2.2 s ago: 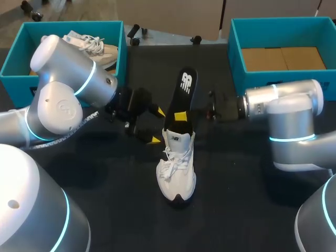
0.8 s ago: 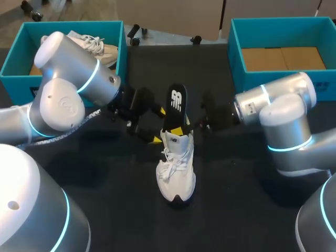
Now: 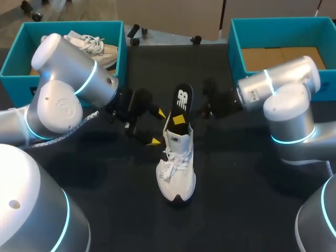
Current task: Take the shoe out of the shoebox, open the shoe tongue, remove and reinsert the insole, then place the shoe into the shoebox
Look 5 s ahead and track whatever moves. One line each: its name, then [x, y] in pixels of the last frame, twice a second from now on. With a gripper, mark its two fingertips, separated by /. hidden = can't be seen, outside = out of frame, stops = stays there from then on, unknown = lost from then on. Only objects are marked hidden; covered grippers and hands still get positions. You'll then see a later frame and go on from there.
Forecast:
black insole with white logo: [179, 125] [178, 126] [177, 133] [177, 137] [177, 137] [177, 139] [177, 147] [177, 150] [177, 151] stops
robot's left gripper: [163, 120]/[158, 142] [163, 121]/[159, 144] [162, 120]/[157, 142] [162, 118]/[157, 140] [160, 116]/[154, 138] [162, 113]/[156, 134] stops
robot's right gripper: [174, 122]/[176, 120] [177, 123]/[177, 123] [174, 132]/[175, 132] [173, 132]/[174, 132] [176, 124]/[177, 122] [175, 122]/[175, 122] [174, 133]/[174, 133] [172, 131]/[173, 131] [175, 125]/[177, 124] [178, 120]/[178, 120] [174, 128]/[174, 128]

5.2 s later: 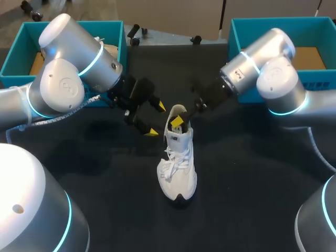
robot's left gripper: [162, 113]/[156, 134] [162, 113]/[156, 134] [162, 113]/[156, 134] [162, 113]/[156, 134] [163, 111]/[157, 133] [155, 99]/[145, 120] [139, 84]/[127, 105] [125, 70]/[112, 90] [116, 60]/[102, 81] stops
robot's right gripper: [173, 126]/[174, 126] [169, 119]/[171, 118] [166, 110]/[168, 108] [176, 95]/[179, 93] [191, 93]/[192, 93] [194, 102]/[194, 102] [181, 112]/[181, 112] [180, 111]/[180, 111] [179, 114]/[179, 114] [176, 122]/[176, 122] [179, 128]/[179, 128]

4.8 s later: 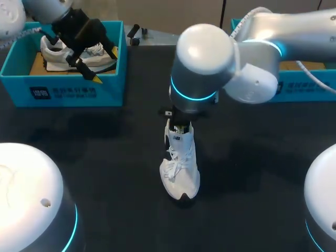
robot's right gripper: [179, 126]/[179, 126] [181, 132]/[181, 132] [183, 139]/[183, 139] [181, 132]/[181, 132] [181, 134]/[181, 134] [178, 123]/[178, 123] [178, 130]/[178, 130] [179, 130]/[179, 130] [179, 132]/[179, 132] [172, 137]/[187, 137] [168, 140]/[196, 141]

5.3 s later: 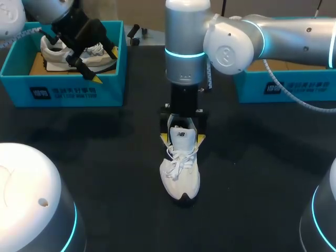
robot's right gripper: [168, 141]/[196, 142] [167, 143]/[196, 144] [166, 149]/[195, 151] [164, 150]/[194, 153] [173, 148]/[188, 149] [176, 143]/[187, 143] [177, 136]/[186, 136] [178, 132]/[185, 132] [178, 131]/[185, 131] [177, 120]/[188, 116] [167, 112]/[187, 95]

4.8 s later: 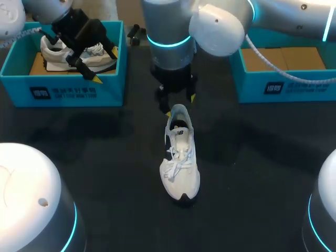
white sneaker: [180, 155] [180, 155] [180, 155] [180, 155] [180, 156] [180, 156] [184, 149] [191, 127] [199, 108] [207, 99] [216, 93]
robot's right gripper: [171, 115]/[188, 103] [168, 114]/[189, 97] [176, 118]/[188, 95] [179, 117]/[182, 94] [180, 118]/[180, 106] [180, 118]/[180, 114] [183, 114]/[183, 111] [189, 91]/[189, 88] [202, 65]/[202, 62] [205, 64]/[205, 60] [217, 57]/[217, 54]

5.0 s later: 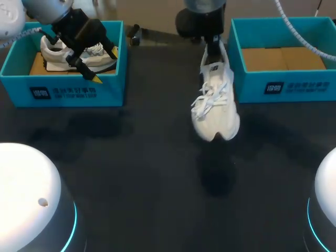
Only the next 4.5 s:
white sneaker: [216, 93] [236, 79] [256, 64] [272, 54] [286, 52] [307, 48] [328, 44] [335, 44] [324, 45] [309, 36]
robot's right gripper: [217, 57]/[217, 54] [244, 37]/[244, 34] [267, 22]/[267, 19] [269, 23]/[269, 20] [274, 22]/[274, 19] [302, 17]/[301, 14] [323, 10]/[322, 7] outside outside outside

